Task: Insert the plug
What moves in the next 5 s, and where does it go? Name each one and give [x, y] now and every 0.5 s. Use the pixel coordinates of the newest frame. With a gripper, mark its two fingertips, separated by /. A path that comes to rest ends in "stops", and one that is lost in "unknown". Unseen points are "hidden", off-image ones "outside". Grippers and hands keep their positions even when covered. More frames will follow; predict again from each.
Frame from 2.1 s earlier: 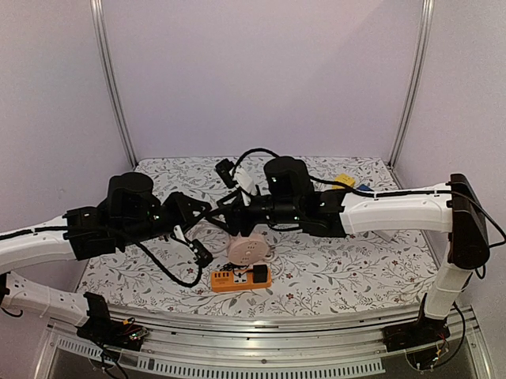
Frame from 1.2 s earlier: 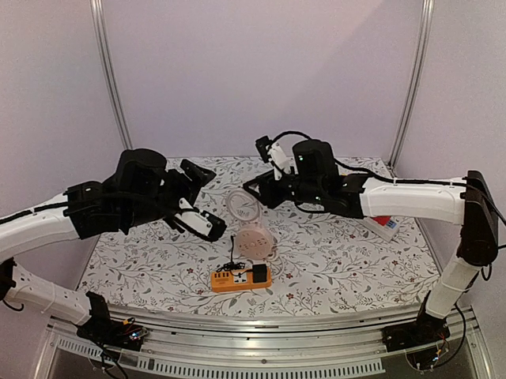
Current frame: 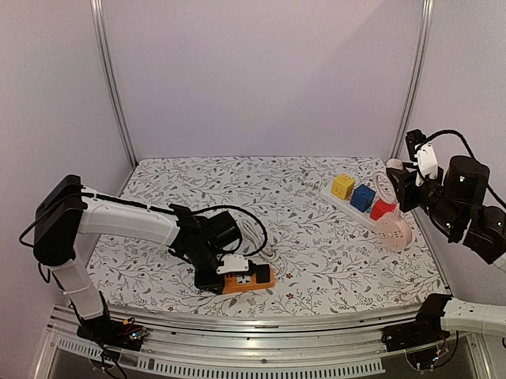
pink round socket hub: [393, 232] [379, 240] [366, 250] [350, 259] [350, 273] [340, 279] [332, 281] [315, 296] [318, 298] [313, 295] [309, 294]
pink plug: [395, 167] [379, 177] [363, 189] [345, 203] [311, 238] [285, 256] [273, 263] [255, 269] [257, 271] [252, 268] [251, 265]
orange power strip: [244, 280] [244, 275] [244, 274] [244, 273] [244, 273] [244, 273] [244, 273] [246, 273] [252, 276] [250, 271] [252, 269]
thin black cable: hidden hidden [228, 268] [224, 268] [222, 266] [224, 266] [224, 248] [225, 256] [225, 271] [226, 263] [226, 264]
robot's left gripper: [219, 278]/[219, 291] [218, 278]/[225, 291] [215, 277]/[233, 300] [187, 265]/[168, 291] [204, 231]/[193, 255] [232, 254]/[221, 272] [225, 254]/[224, 255] [234, 257]/[234, 257] [235, 274]/[235, 274] [235, 261]/[236, 261] [237, 264]/[238, 264]
robot's right gripper: [389, 169]/[399, 165] [372, 180]/[382, 175] [359, 191]/[368, 185] [341, 207]/[349, 201] [304, 245]/[311, 236] [282, 259]/[289, 250] [275, 265]/[281, 256] [253, 273]/[257, 263] [255, 277]/[259, 266] [252, 271]/[255, 261] [250, 266]/[254, 257]

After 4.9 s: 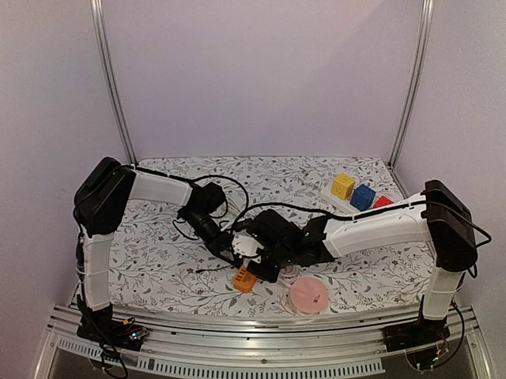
pink round socket hub: [308, 295] [316, 288] [315, 283] [312, 282] [308, 282] [308, 282] [308, 281] [316, 282] stops
pink plug: [251, 265] [253, 260] [252, 259] [251, 257] [249, 254] [249, 253] [250, 253] [252, 262] [253, 268] stops
thin black cable: [226, 265] [228, 258] [228, 258] [227, 258] [226, 258] [225, 259] [221, 258] [224, 268] [223, 275] [222, 276] [224, 279]
robot's left gripper: [237, 264]/[238, 264] [239, 255]/[240, 255] [240, 255]/[240, 255] [240, 255]/[240, 255] [239, 254]/[239, 255] [238, 256]/[239, 258] [232, 255]/[234, 260] [214, 247]/[214, 252] [209, 247]/[210, 251] [209, 247]/[210, 251] [205, 242]/[206, 248]
robot's right gripper: [250, 267]/[253, 257] [257, 264]/[259, 254] [256, 261]/[257, 251] [254, 262]/[255, 252] [252, 258]/[254, 248] [252, 260]/[254, 251] [252, 261]/[253, 252] [254, 272]/[254, 263] [255, 278]/[255, 268] [258, 281]/[258, 271] [260, 283]/[260, 267]

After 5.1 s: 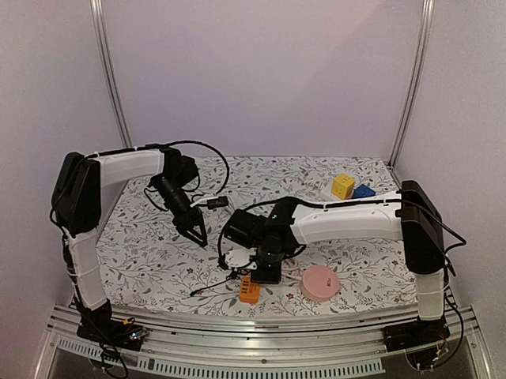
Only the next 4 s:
robot's left gripper: [204, 239]/[204, 245] [199, 231]/[200, 237] [187, 220]/[190, 225] [188, 221]/[191, 225] [188, 221]/[191, 226] [188, 221]/[191, 225] [187, 219]/[191, 224] [140, 201]/[151, 204] [108, 209]/[129, 208]
robot's right gripper: [260, 284]/[261, 267] [251, 261]/[252, 255] [255, 269]/[255, 268] [244, 236]/[249, 226] [256, 243]/[261, 235] [256, 245]/[261, 239] [254, 247]/[263, 235] [350, 170]/[379, 169] [409, 213]/[438, 223]

